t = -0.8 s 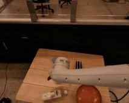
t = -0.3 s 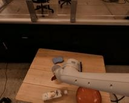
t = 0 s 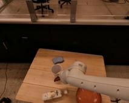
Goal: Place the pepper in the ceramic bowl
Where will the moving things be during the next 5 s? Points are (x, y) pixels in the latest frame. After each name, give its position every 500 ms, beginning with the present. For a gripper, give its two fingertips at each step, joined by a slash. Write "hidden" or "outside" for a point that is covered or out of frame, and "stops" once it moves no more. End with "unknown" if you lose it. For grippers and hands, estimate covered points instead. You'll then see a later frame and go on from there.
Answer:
dark red pepper: (58, 79) (64, 82) (69, 84) (71, 85) (74, 87) (76, 90) (78, 93) (79, 95) (79, 95) (81, 95) (82, 95)
robot's right gripper: (59, 79)/(58, 78) (65, 83)/(65, 82) (69, 84)/(69, 83) (73, 85)/(72, 84) (75, 87)/(74, 86) (76, 90)/(76, 89) (79, 94)/(79, 93) (81, 96)/(81, 94) (82, 102)/(80, 89) outside/(79, 85) outside/(77, 84)

